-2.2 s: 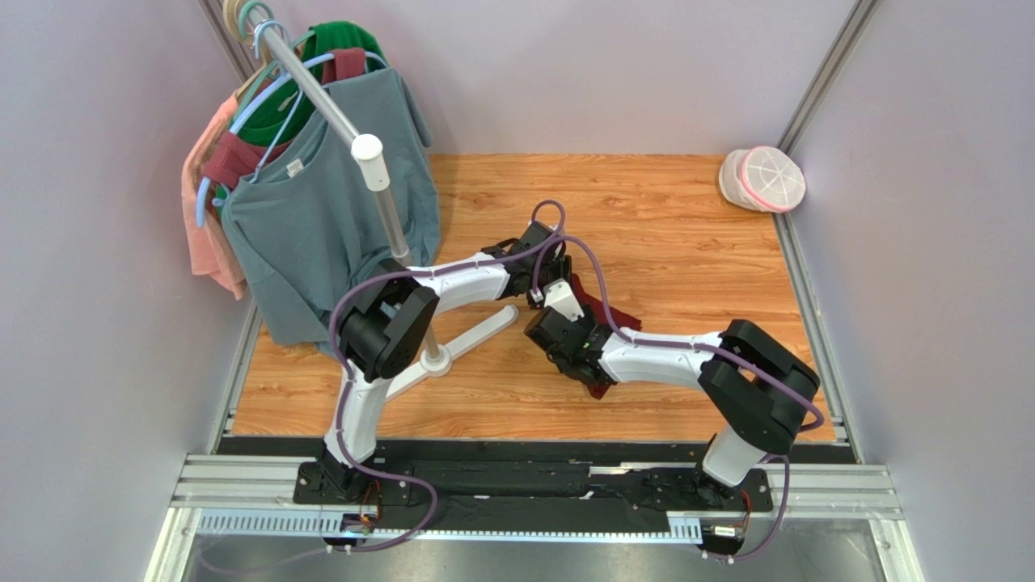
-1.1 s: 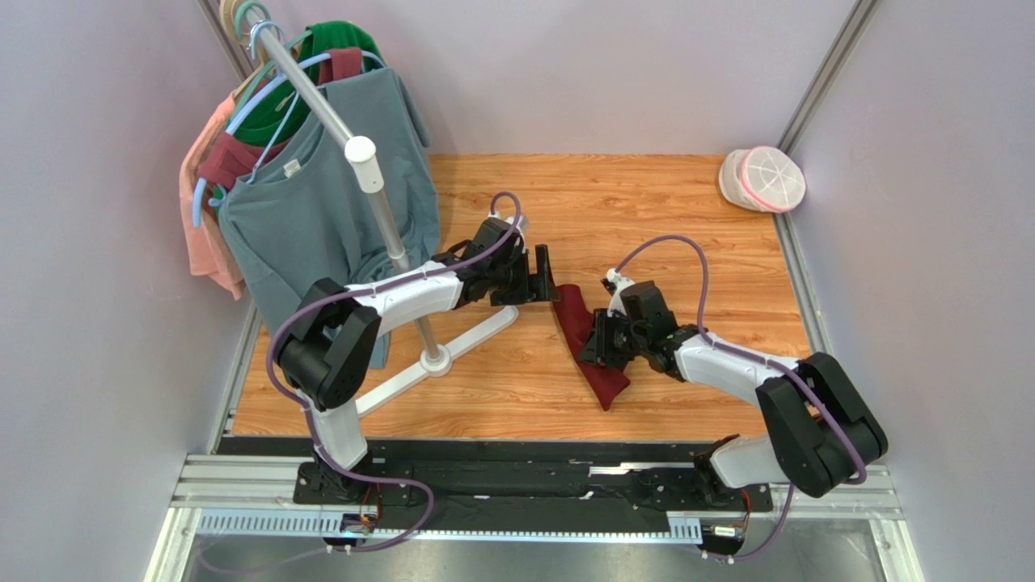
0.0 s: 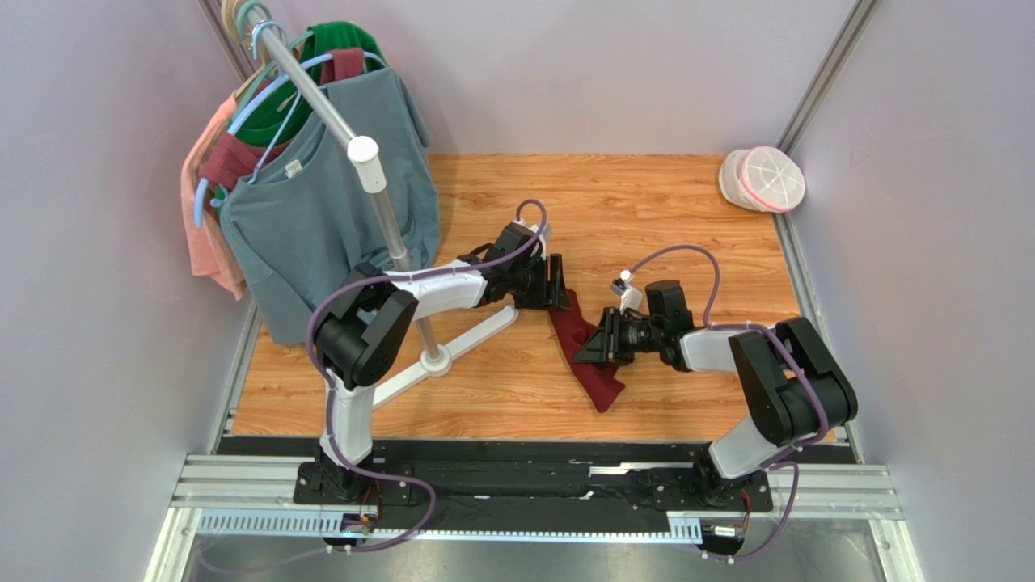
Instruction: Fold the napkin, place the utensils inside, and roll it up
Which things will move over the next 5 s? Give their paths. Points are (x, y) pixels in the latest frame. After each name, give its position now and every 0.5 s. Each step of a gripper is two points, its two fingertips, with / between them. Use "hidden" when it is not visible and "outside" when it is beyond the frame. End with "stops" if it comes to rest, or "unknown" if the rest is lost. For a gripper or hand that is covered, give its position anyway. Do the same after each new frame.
robot's right gripper: (574, 357)/(577, 358) (573, 332)/(591, 331) (557, 355)/(581, 345) (563, 361)/(585, 350) (569, 353)/(582, 348) (567, 359)/(573, 358) (565, 357)/(570, 357) (565, 355)/(569, 355) (567, 328)/(584, 326) (551, 357)/(573, 347) (561, 361)/(583, 349)

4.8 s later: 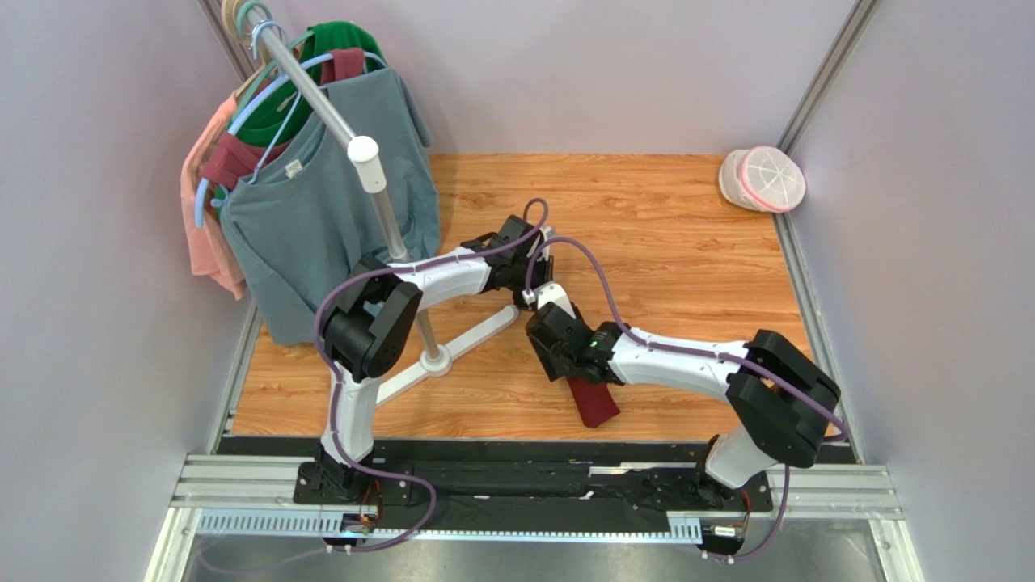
robot's left gripper: (559, 315)/(559, 315) (560, 315)/(560, 315) (550, 306)/(572, 305) (541, 309)/(564, 307) (539, 312)/(561, 311) (555, 318)/(555, 318) (556, 319)/(556, 319) (556, 319)/(556, 319) (557, 318)/(557, 318) (552, 316)/(567, 316) (540, 301)/(564, 300)
robot's right gripper: (554, 362)/(576, 351) (565, 363)/(587, 351) (573, 358)/(580, 357) (562, 361)/(566, 361) (560, 358)/(563, 358) (563, 357)/(570, 357) (542, 332)/(564, 321) (550, 362)/(571, 349) (556, 367)/(577, 355) (566, 362)/(579, 355) (574, 362)/(583, 359)

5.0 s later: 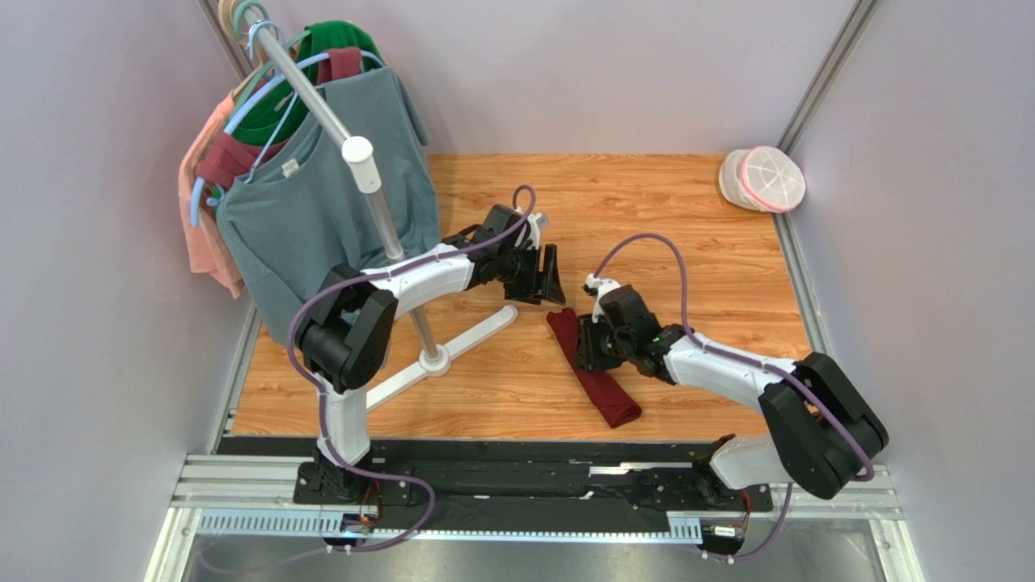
dark red napkin: (593, 369) (590, 367) (590, 367) (593, 369) (595, 369) (597, 367) (601, 362) (621, 333) (629, 277) (632, 268) (632, 268)
robot's left gripper: (540, 301)/(563, 300) (549, 306)/(572, 306) (563, 320)/(563, 320) (569, 320)/(569, 320) (569, 319)/(569, 319) (565, 316)/(571, 316) (547, 299)/(567, 298) (539, 271)/(565, 269) (541, 273)/(568, 272) (548, 267)/(577, 275) (508, 266)/(539, 292)
robot's right gripper: (574, 361)/(583, 359) (572, 356)/(579, 356) (570, 354)/(582, 355) (558, 351)/(580, 339) (568, 370)/(590, 356) (573, 366)/(595, 353) (587, 357)/(597, 353) (612, 323)/(622, 323) (626, 262)/(636, 264) (615, 247)/(641, 252) (643, 245)/(673, 246)

